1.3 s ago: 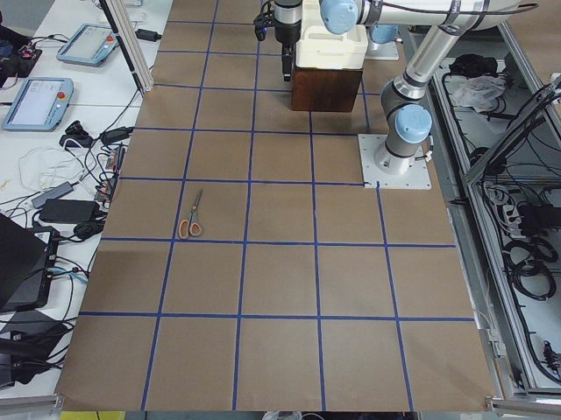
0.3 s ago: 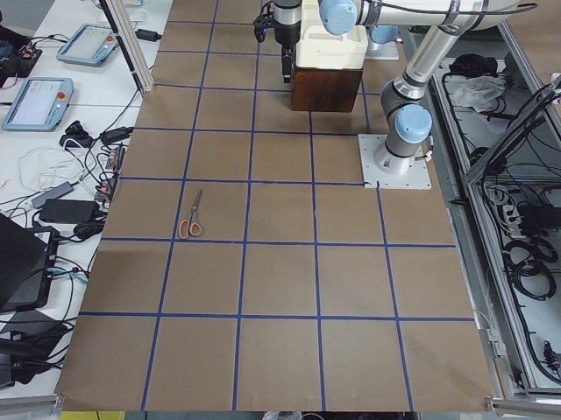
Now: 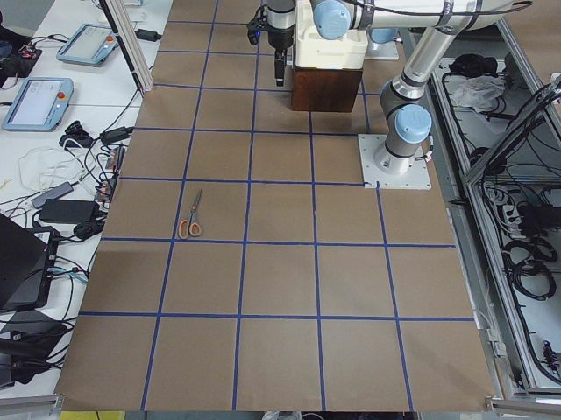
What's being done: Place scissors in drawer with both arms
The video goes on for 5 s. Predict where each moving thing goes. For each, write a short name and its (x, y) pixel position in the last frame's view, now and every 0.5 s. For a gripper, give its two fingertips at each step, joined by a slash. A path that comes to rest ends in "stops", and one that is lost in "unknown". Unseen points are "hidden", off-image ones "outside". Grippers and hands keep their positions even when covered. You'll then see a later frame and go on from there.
robot's left gripper: (281, 86)/(283, 69) (265, 99)/(274, 83) (243, 132)/(262, 118) (229, 159)/(253, 149) (215, 184)/(241, 178) (202, 199)/(228, 196) (192, 208)/(217, 206) (187, 212)/(212, 211) (185, 214)/(210, 214) (186, 216)/(209, 216) (191, 217)/(201, 218)
robot's right gripper: outside outside (262, 1)/outside (267, 24)/(256, 14) (272, 32)/(256, 27) (276, 34)/(257, 32) (279, 39)/(260, 40) (280, 45)/(260, 48) (281, 48)/(262, 53) (286, 47)/(267, 53) (288, 48)/(269, 54)

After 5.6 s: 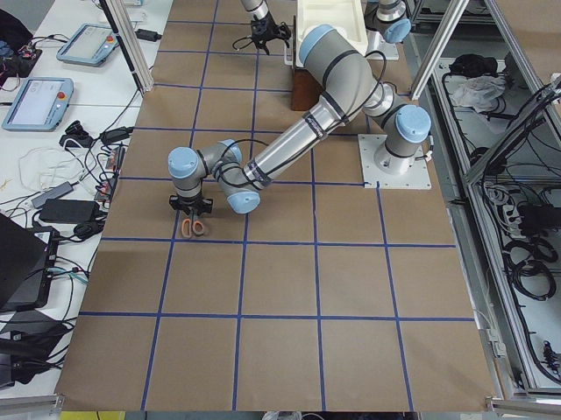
orange-handled scissors: (192, 216) (197, 191) (202, 166) stops
wooden drawer with white handle: (311, 58) (311, 58) (311, 58) (309, 58) (306, 58) (302, 58) (296, 58) (291, 58) (286, 58) (282, 58) (278, 58)
robot's left gripper: (189, 208)/(199, 209) (193, 180)/(203, 181) (201, 165)/(211, 165) (203, 165)/(213, 166) (203, 166)/(213, 166) (203, 166)/(213, 167) (203, 166)/(213, 167) (204, 166)/(213, 167) (204, 166)/(214, 167) (203, 164)/(213, 165) (203, 162)/(213, 163)
robot's right gripper: (289, 50)/(270, 56) (291, 52)/(272, 58) (289, 54)/(270, 60) (287, 55)/(268, 61) (282, 56)/(263, 61) (276, 57)/(257, 61) (268, 58)/(248, 61) (264, 57)/(244, 60) (258, 56)/(239, 59) (255, 59)/(235, 60) (250, 59)/(230, 60)

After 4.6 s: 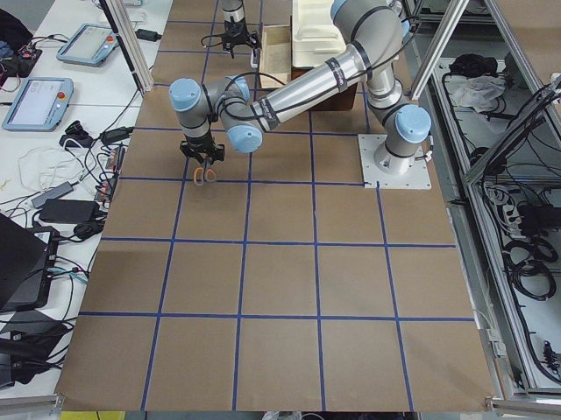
orange-handled scissors: (204, 166) (205, 164) (207, 162) (208, 162) (210, 163) (214, 150) (222, 119) (233, 88) (247, 69) (256, 63) (265, 58)
robot's left gripper: (203, 164)/(213, 165) (203, 161)/(213, 163) (205, 159)/(215, 160) (208, 159)/(218, 160) (209, 161)/(219, 162) (212, 153)/(222, 154) (219, 120)/(229, 120) (229, 89)/(239, 90) (243, 71)/(252, 72) (257, 61)/(266, 61) (267, 58)/(275, 58)
robot's right gripper: (254, 59)/(234, 61) (249, 59)/(229, 60) (248, 58)/(229, 59) (248, 58)/(228, 59) (248, 50)/(228, 50) (256, 28)/(235, 26) (262, 3)/outside outside outside outside outside

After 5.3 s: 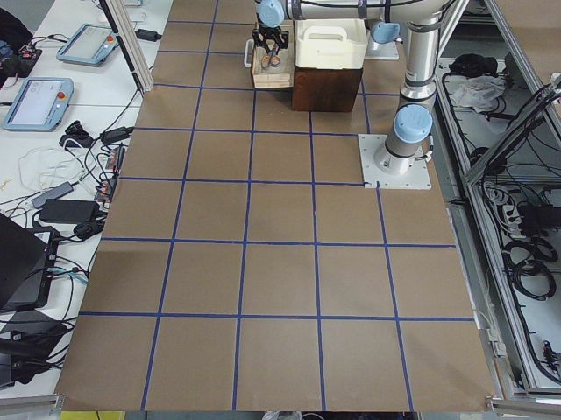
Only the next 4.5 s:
orange-handled scissors: (271, 55) (271, 62) (272, 66) stops
robot's left gripper: (269, 57)/(277, 57) (269, 57)/(277, 58) (265, 55)/(281, 56) (257, 47)/(279, 47) (247, 49)/(267, 42) (248, 65)/(259, 52) (250, 81)/(255, 64) (259, 83)/(260, 65) (264, 82)/(263, 64) (265, 83)/(264, 65)

